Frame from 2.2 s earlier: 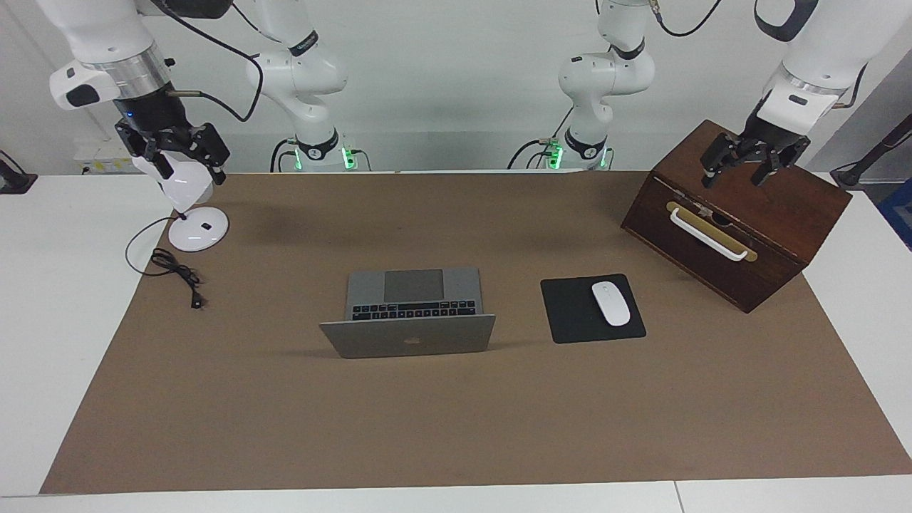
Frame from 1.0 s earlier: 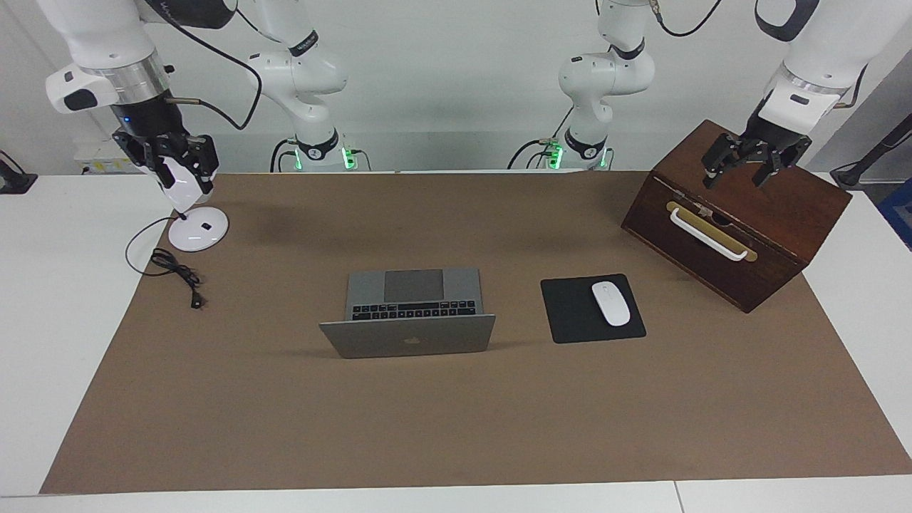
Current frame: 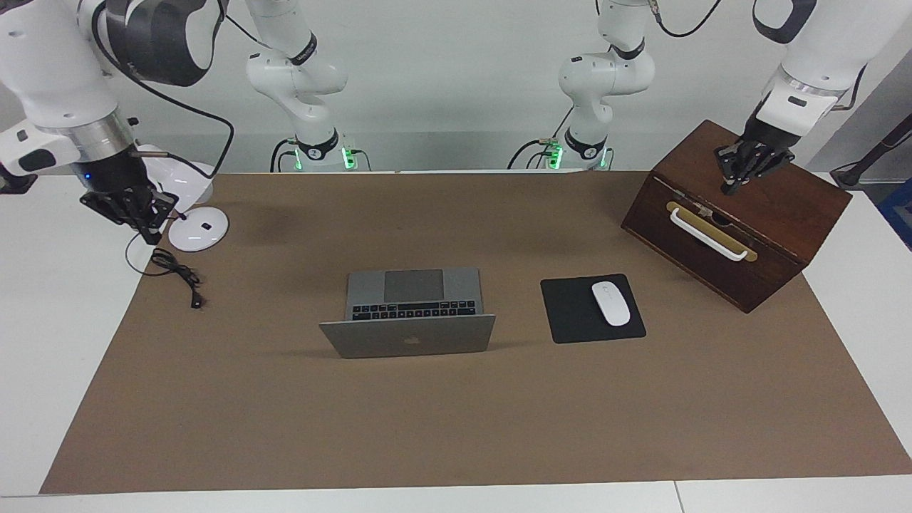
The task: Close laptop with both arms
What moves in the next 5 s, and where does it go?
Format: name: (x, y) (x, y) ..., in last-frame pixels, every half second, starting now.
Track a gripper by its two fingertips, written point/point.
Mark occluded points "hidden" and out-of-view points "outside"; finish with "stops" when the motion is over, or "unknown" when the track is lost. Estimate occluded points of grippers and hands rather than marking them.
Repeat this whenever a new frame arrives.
robot's left gripper: (727, 191)/(730, 190) (707, 211)/(707, 211) (657, 228)/(657, 228) (595, 242)/(596, 243) (540, 255)/(540, 255) (501, 266)/(502, 266) (476, 275)/(476, 275) (463, 278)/(463, 278) (465, 280)/(465, 280) (469, 282)/(469, 283) (472, 284)/(472, 284)
robot's right gripper: (154, 240)/(154, 240) (123, 312)/(124, 312) (127, 392)/(127, 392) (192, 428)/(192, 428) (272, 426)/(273, 427) (334, 406)/(335, 406) (356, 391)/(356, 390) (361, 379)/(361, 379) (353, 354)/(354, 354) (354, 346)/(355, 346) (362, 340)/(362, 340)

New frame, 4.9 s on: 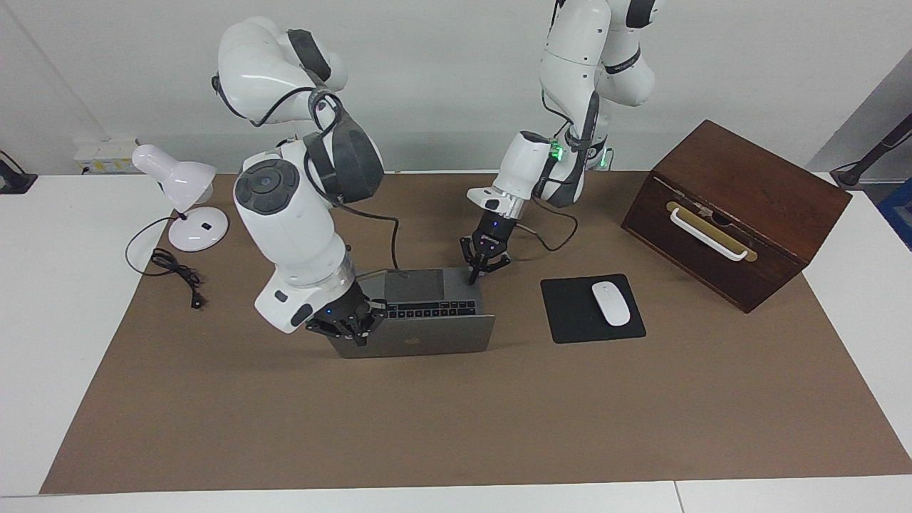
robot's right gripper: (360, 342)/(361, 342) (362, 337)/(363, 337) (364, 326)/(365, 326) (377, 301)/(378, 301) (391, 290)/(391, 290) (394, 292)/(394, 292) (396, 294)/(396, 294) (397, 297)/(397, 297) (397, 296)/(397, 296) (391, 287)/(391, 287) (316, 259)/(316, 260)

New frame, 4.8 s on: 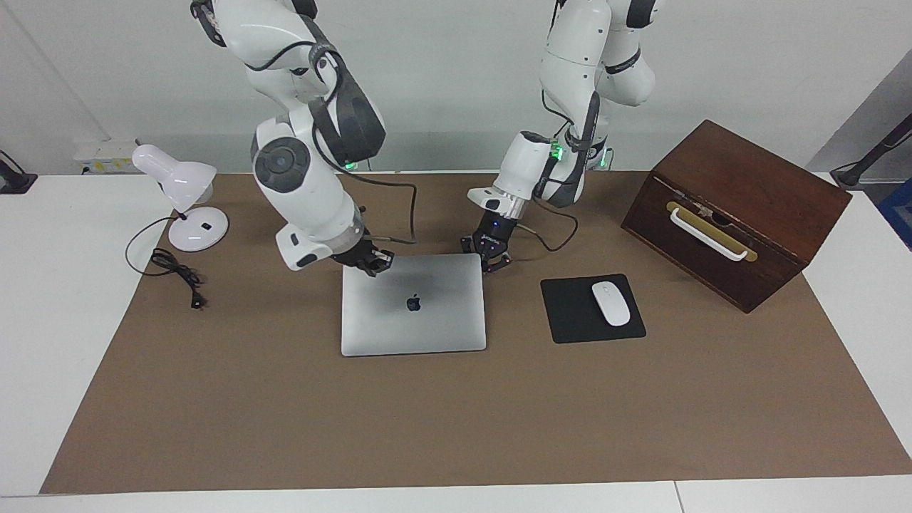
robot's left gripper: (472, 284)/(472, 284) (477, 285)/(477, 286) (492, 271)/(493, 271) (518, 233)/(518, 233) (567, 206)/(567, 206) (613, 205)/(641, 206) (668, 189)/(712, 188) (690, 181)/(735, 180) (709, 183)/(755, 181) (698, 195)/(743, 193) (694, 191)/(738, 189)
robot's right gripper: (364, 270)/(364, 270) (245, 248)/(246, 248) (188, 232)/(194, 232) (181, 235)/(229, 241) (198, 230)/(246, 238) (206, 223)/(253, 232) (206, 221)/(254, 229) (196, 208)/(247, 216) (189, 206)/(241, 213) stops

